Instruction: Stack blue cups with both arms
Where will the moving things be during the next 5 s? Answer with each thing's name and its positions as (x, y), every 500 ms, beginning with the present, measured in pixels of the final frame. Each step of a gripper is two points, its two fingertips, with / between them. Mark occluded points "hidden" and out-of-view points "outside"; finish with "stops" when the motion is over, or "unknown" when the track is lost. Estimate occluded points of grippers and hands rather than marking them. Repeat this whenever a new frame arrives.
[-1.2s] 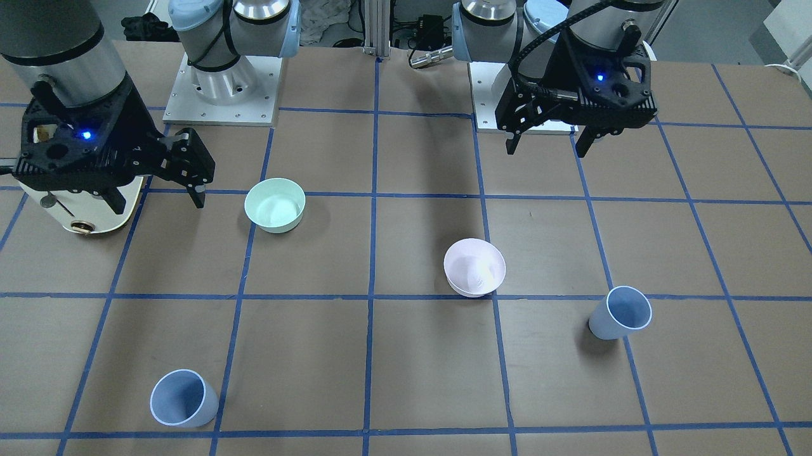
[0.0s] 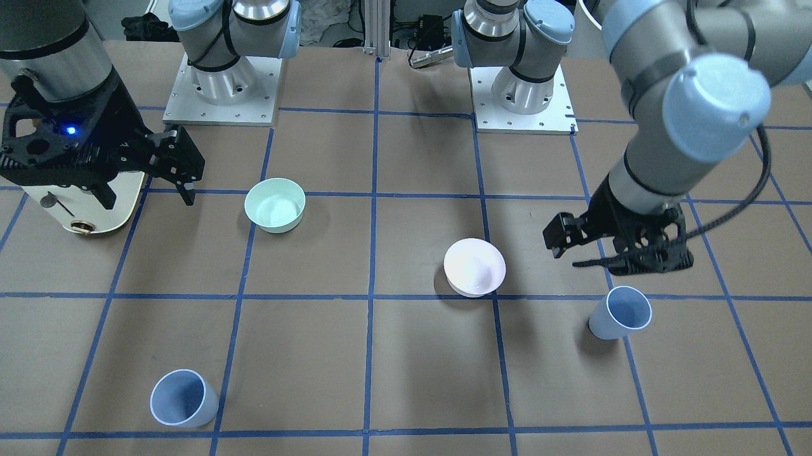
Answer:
blue cup: (620, 313) (620, 313) (620, 313) (620, 313) (480, 272) (381, 236) (377, 231) stops
robot's left gripper: (616, 241)/(559, 246) (632, 291)/(585, 299) (614, 298)/(601, 300) (572, 302)/(570, 302) (416, 267)/(413, 267) (361, 227)/(359, 227) (374, 215)/(350, 218) (443, 204)/(389, 208) (548, 164)/(484, 163) (564, 162)/(502, 162) (567, 161)/(505, 159)
robot's right gripper: (189, 202)/(116, 205) (190, 202)/(117, 205) (191, 201)/(118, 205) (191, 201)/(119, 205) (190, 202)/(117, 205) (190, 202)/(117, 205) (190, 202)/(117, 205) (184, 207)/(112, 210) (144, 290)/(69, 291) (137, 393)/(68, 393) (165, 399)/(104, 399)

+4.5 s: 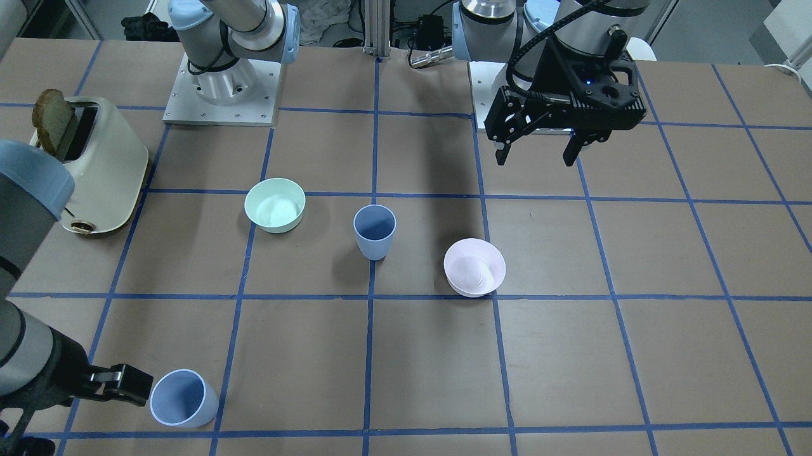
blue cup: (184, 398) (184, 398) (184, 396) (189, 379) (194, 362) (257, 307) (329, 247) (372, 211) stops
robot's left gripper: (565, 162)/(502, 162) (567, 160)/(505, 157) (570, 150)/(507, 148) stops
robot's right gripper: (139, 395)/(71, 396) (166, 399)/(105, 399) (177, 393)/(132, 393) (159, 397)/(153, 397) (161, 372)/(158, 372) (280, 277)/(277, 277) (335, 208)/(332, 208) (351, 207)/(349, 207) (352, 209)/(349, 209) (353, 208)/(347, 208) (335, 225)/(291, 224)

